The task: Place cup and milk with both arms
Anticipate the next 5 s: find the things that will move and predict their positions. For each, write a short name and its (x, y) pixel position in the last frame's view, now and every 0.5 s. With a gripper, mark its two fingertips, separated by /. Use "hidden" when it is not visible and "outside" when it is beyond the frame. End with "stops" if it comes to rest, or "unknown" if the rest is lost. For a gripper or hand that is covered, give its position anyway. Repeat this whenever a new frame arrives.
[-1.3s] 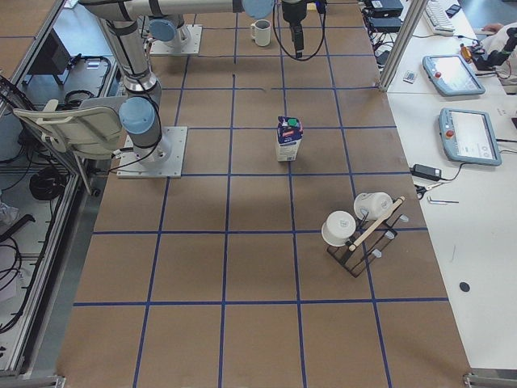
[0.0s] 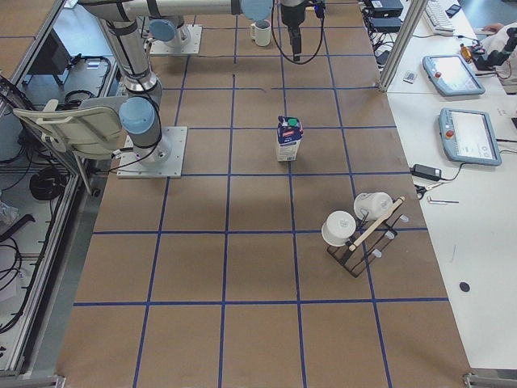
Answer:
blue and white milk carton: (288, 139) (288, 139) (288, 139) (288, 139) (288, 139) (288, 139) (288, 139) (288, 139) (296, 130) (306, 119) (323, 103)
white mug: (262, 33) (262, 33) (262, 33) (263, 33) (265, 33) (271, 36) (294, 51) (317, 67) (326, 75) (332, 80) (332, 80)
right gripper: (296, 62)/(296, 57) (299, 68)/(299, 63) (302, 75)/(301, 69) (300, 98)/(299, 92) (298, 122)/(297, 115) (296, 139)/(295, 132) (294, 135)/(294, 129) (292, 132)/(292, 125) (300, 122)/(299, 116) (310, 109)/(309, 104) (327, 93)/(326, 87)
left gripper: outside outside outside outside outside (272, 36)/(273, 30) (295, 52)/(296, 45) (318, 67)/(318, 61) (326, 74)/(326, 68) (332, 77)/(332, 71) (334, 68)/(334, 62)

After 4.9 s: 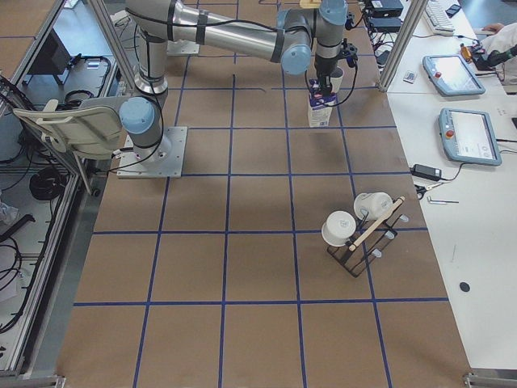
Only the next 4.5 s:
blue and white milk carton: (321, 105) (334, 93) (336, 89) stops
right gripper: (325, 95)/(324, 89) (338, 83)/(338, 77) (341, 79)/(340, 73) (341, 76)/(340, 71) (343, 74)/(342, 68) (345, 73)/(344, 67) (348, 72)/(346, 65) (333, 73)/(332, 67) (311, 73)/(310, 67) (304, 67)/(303, 62)
left gripper: (334, 70)/(334, 64) (336, 57)/(336, 52) outside outside outside outside outside outside outside outside

